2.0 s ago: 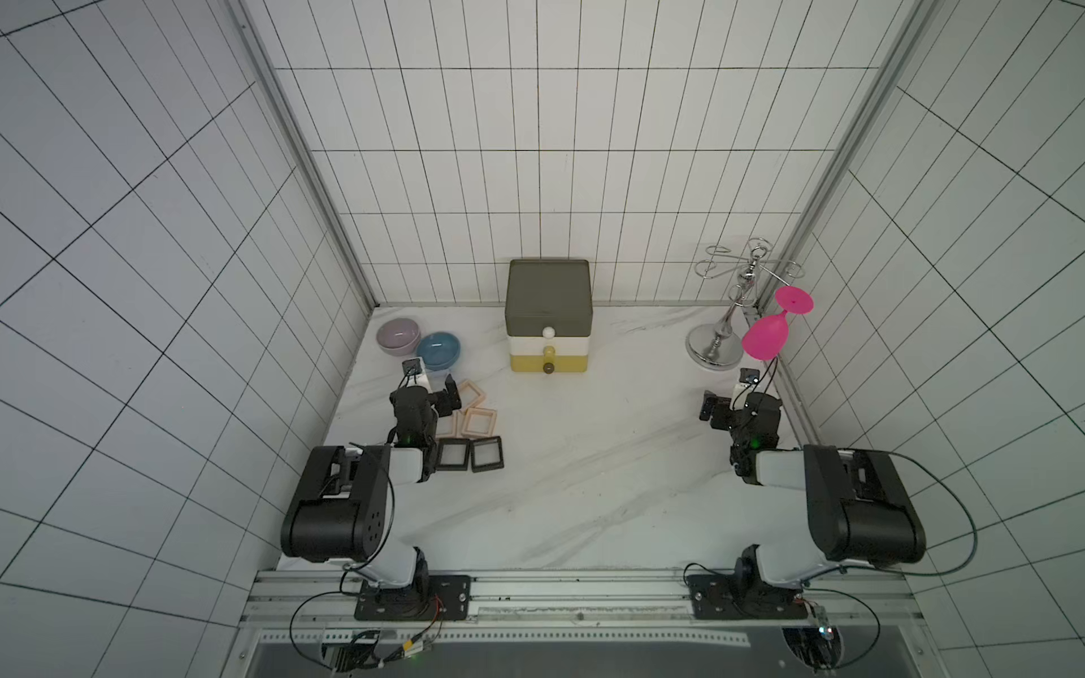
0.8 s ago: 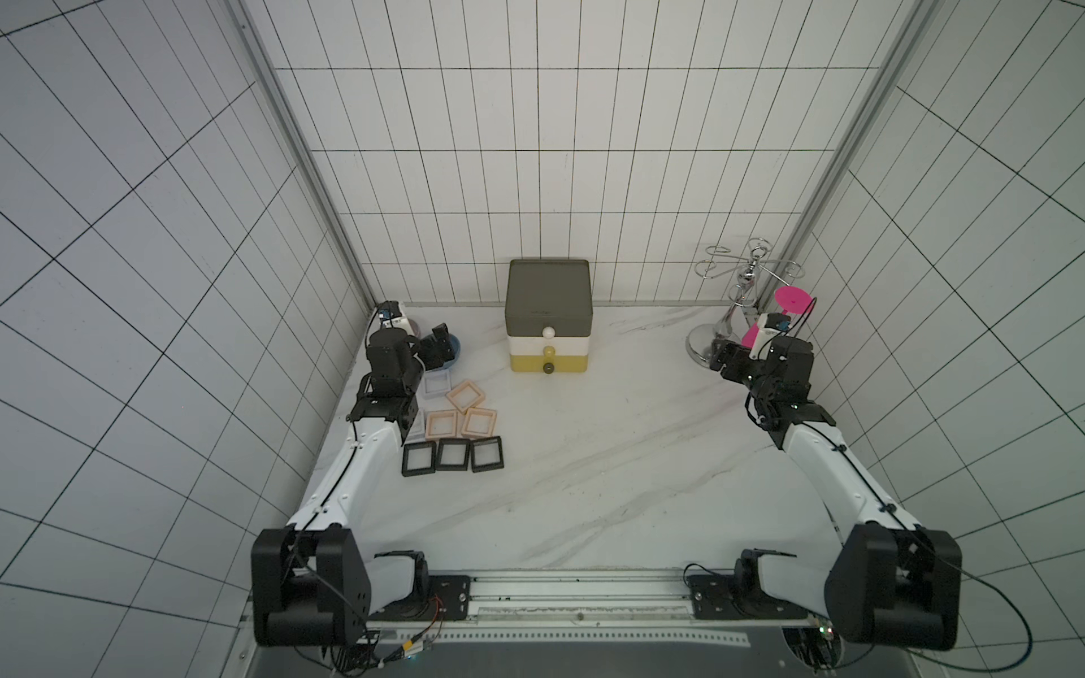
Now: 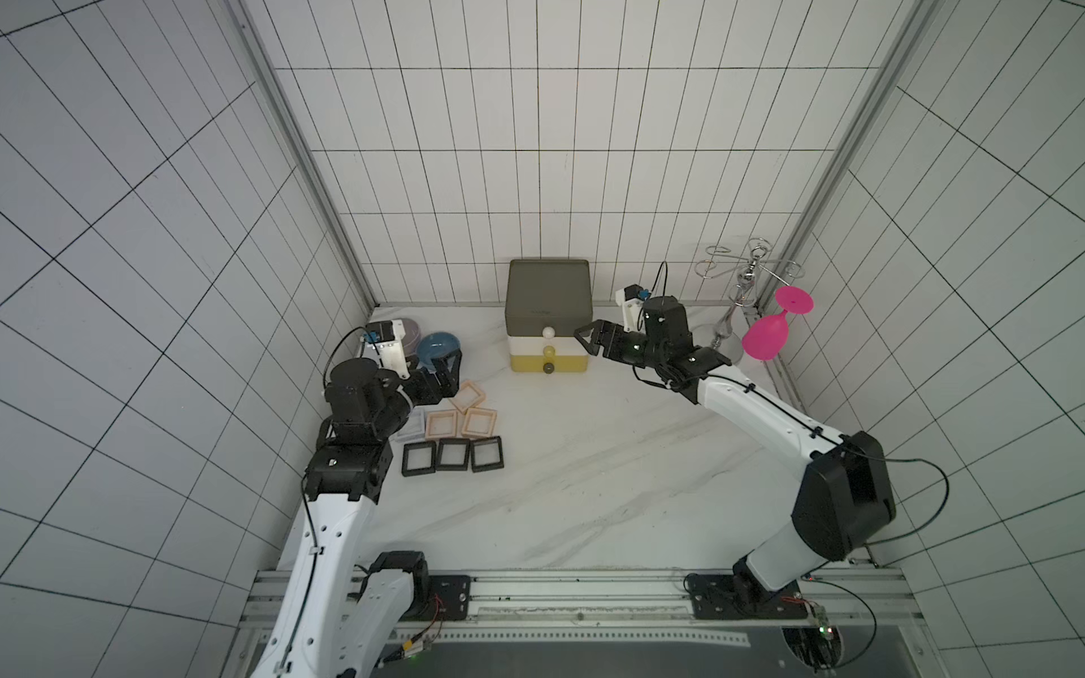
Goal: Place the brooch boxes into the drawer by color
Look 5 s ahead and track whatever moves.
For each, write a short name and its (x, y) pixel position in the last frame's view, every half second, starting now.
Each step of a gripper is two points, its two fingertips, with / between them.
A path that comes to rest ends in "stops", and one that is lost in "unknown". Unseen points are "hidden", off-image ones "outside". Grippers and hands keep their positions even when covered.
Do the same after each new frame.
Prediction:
robot's left gripper: (417, 357)/(458, 351) (407, 367)/(445, 356) (404, 372)/(441, 356) (405, 372)/(441, 356) (405, 372)/(441, 356) (405, 374)/(441, 357) (403, 374)/(439, 355) (401, 373)/(438, 354) (401, 375)/(438, 356) (401, 377)/(438, 359) (386, 371)/(420, 348)
robot's right gripper: (574, 333)/(599, 340) (552, 318)/(571, 327) (542, 324)/(561, 333) (542, 325)/(558, 334) (544, 328)/(552, 333) (548, 331)/(556, 336) (556, 352)/(564, 357) (554, 369)/(563, 373) (552, 381)/(561, 385) (544, 380)/(571, 385) (518, 455)/(547, 429)

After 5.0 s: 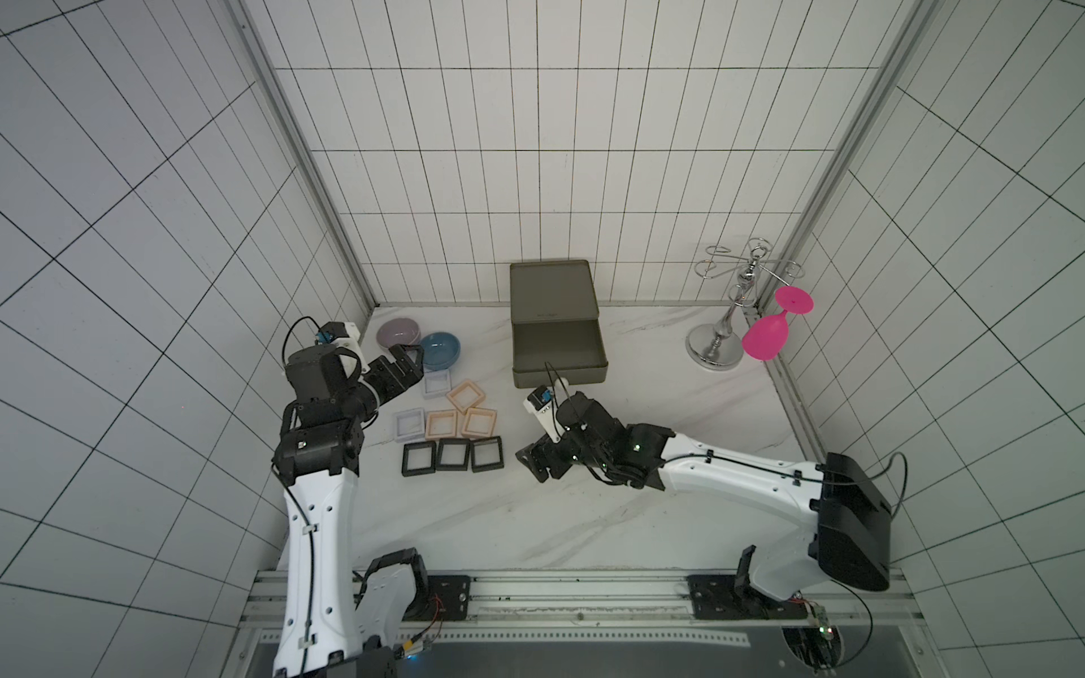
black square brooch box: (487, 454) (487, 454) (487, 455) (488, 456) (488, 456) (487, 456) (487, 460) (488, 465) (503, 428) (525, 384) (549, 342)
robot's right gripper: (518, 455)/(547, 429) (494, 479)/(521, 447) (486, 474)/(511, 440) (480, 473)/(496, 436) (486, 474)/(499, 437) (488, 474)/(501, 436) (488, 472)/(497, 442) (493, 482)/(502, 454) (496, 451)/(508, 419) (534, 372)/(560, 353) (538, 348)/(568, 338)

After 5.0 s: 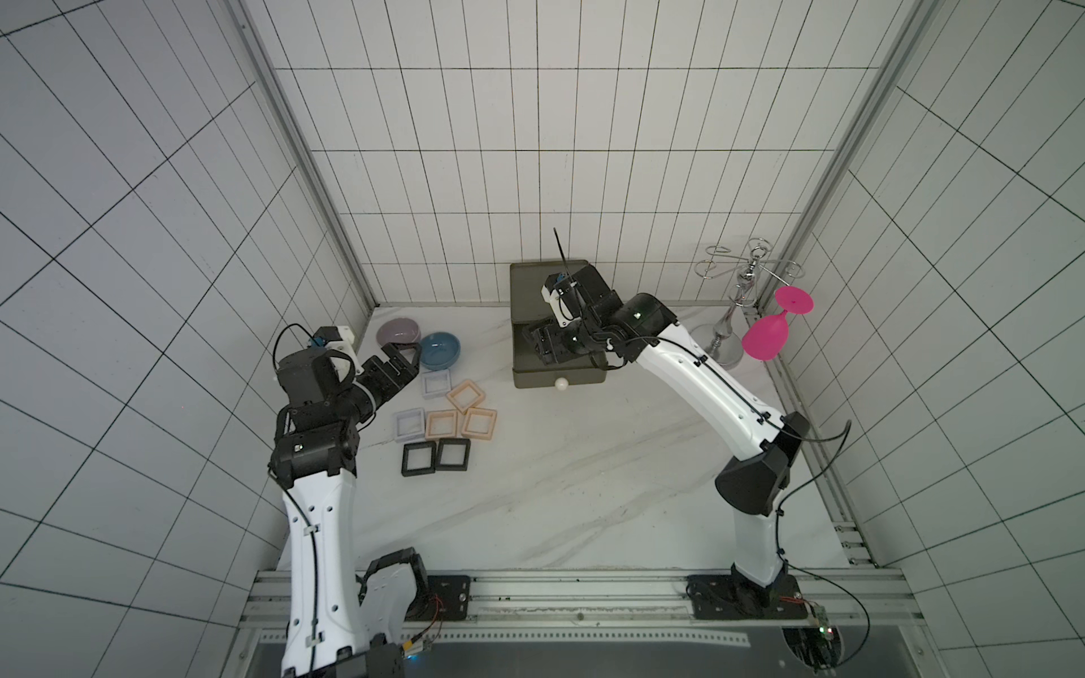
robot's left gripper: (390, 372)/(418, 346) (390, 373)/(418, 347) (390, 373)/(419, 347) (391, 373)/(419, 347) (391, 374)/(419, 347) (391, 373)/(419, 347) (390, 373)/(419, 347) (390, 373)/(419, 347) (394, 373)/(421, 347) (388, 375)/(416, 348) (358, 381)/(387, 347)
robot's right gripper: (538, 348)/(568, 338) (538, 344)/(569, 341) (532, 346)/(562, 344) (535, 341)/(564, 340) (522, 339)/(558, 338) (556, 339)/(557, 339) (560, 367)/(561, 367) (551, 358)/(552, 357) (541, 345)/(550, 343) (512, 381)/(543, 362) (475, 443)/(498, 428)

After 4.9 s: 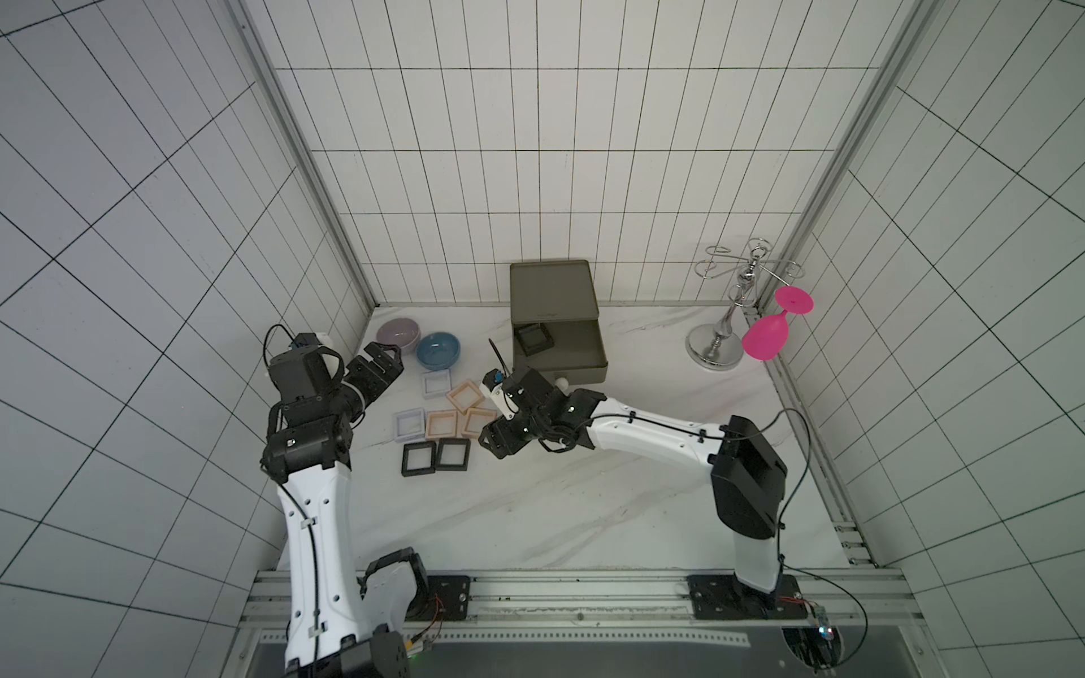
black square brooch box: (453, 454) (453, 454) (453, 454) (453, 454) (456, 455) (473, 460) (498, 468) (500, 439) (551, 347) (565, 350) (575, 354)
robot's right gripper: (481, 441)/(505, 423) (456, 439)/(476, 427) (456, 448)/(475, 437) (458, 454)/(476, 445) (461, 451)/(474, 445) (474, 452)/(481, 448) (507, 459)/(510, 457) (511, 426)/(515, 424) (562, 342)/(566, 341) (584, 342)/(588, 341) (591, 343)/(597, 342)

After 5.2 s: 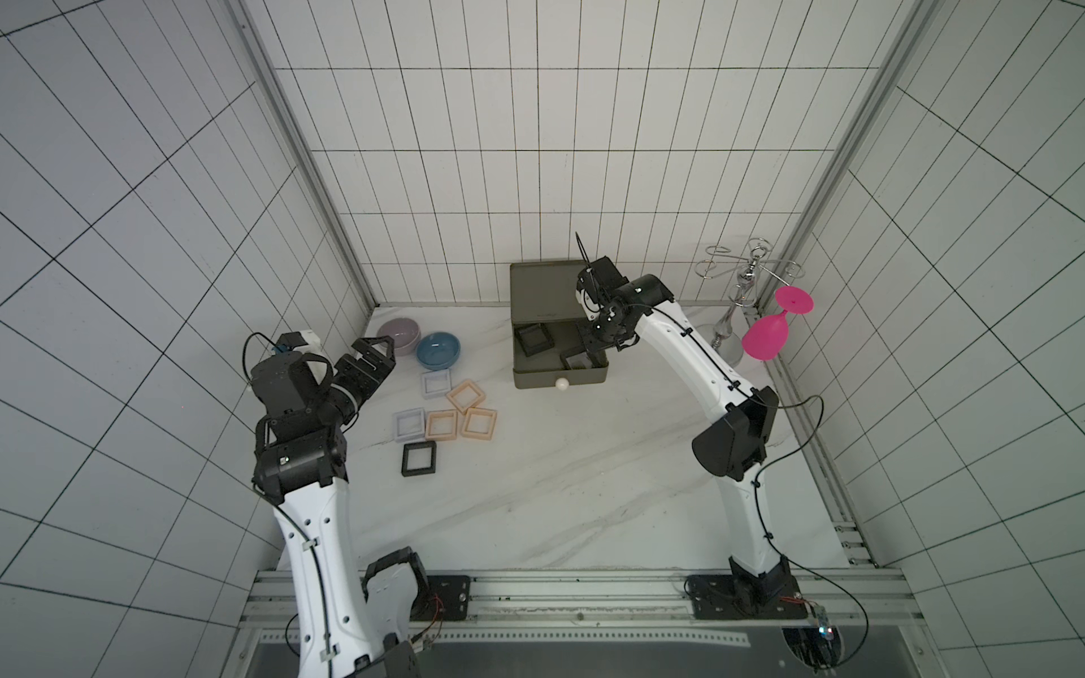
robot's left gripper: (364, 372)/(390, 339) (335, 351)/(369, 318) (322, 353)/(353, 315) (321, 346)/(353, 309) (347, 355)/(376, 321) (349, 410)/(380, 373) (372, 465)/(393, 432) (370, 454)/(397, 430) (398, 476)/(427, 457) (409, 471)/(428, 459) (412, 475)/(430, 463)
robot's right gripper: (588, 344)/(600, 340) (529, 363)/(550, 350) (447, 428)/(466, 414) (426, 439)/(444, 430) (433, 446)/(451, 439) (501, 420)/(522, 408) (571, 409)/(593, 398) (602, 413)/(624, 404) (610, 414)/(631, 405) (605, 419)/(625, 411) (600, 425)/(620, 419)

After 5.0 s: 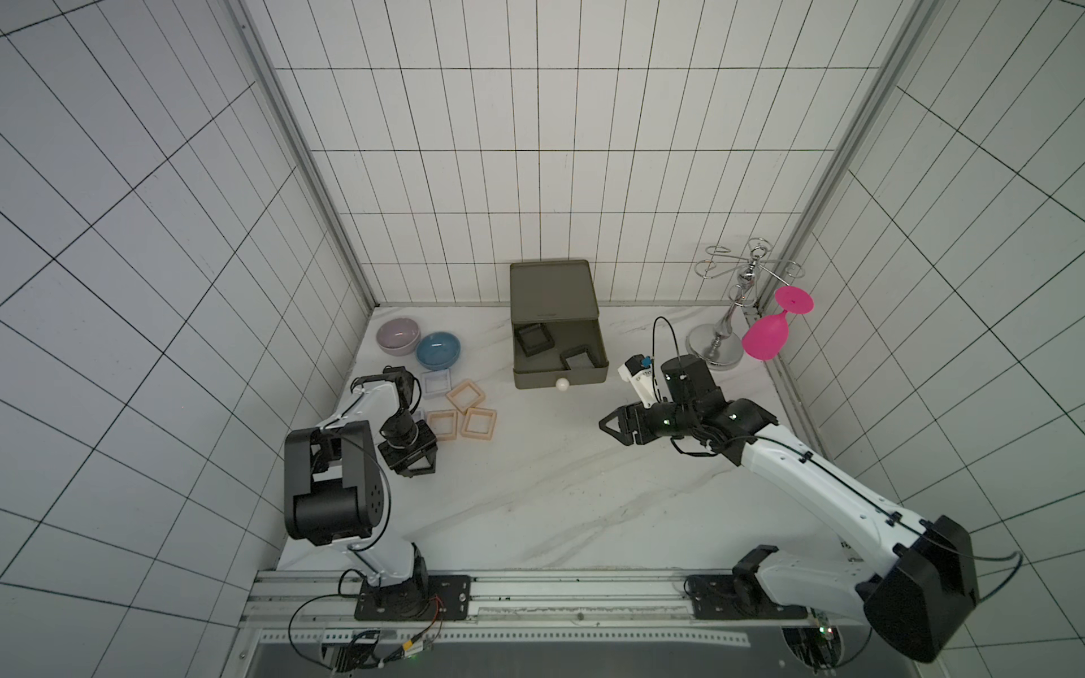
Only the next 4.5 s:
black square brooch box: (419, 458) (419, 455) (438, 452) (468, 449) (505, 436) (525, 360) (535, 343) (543, 350) (543, 358) (542, 361)
robot's left gripper: (412, 475)/(430, 463) (410, 472)/(421, 464) (417, 471)/(422, 467) (453, 458)/(455, 457) (496, 444)/(499, 444) (512, 352)/(515, 351) (513, 344)/(515, 344) (532, 351)/(536, 350) (527, 348)/(544, 345) (504, 317)/(526, 309)
robot's right gripper: (600, 425)/(620, 419) (596, 428)/(615, 422) (596, 429)/(615, 423) (601, 430)/(621, 424) (617, 434)/(639, 429) (621, 432)/(644, 429) (623, 431)/(646, 428) (621, 433)/(644, 430) (619, 434)/(642, 431) (596, 401)/(617, 397)

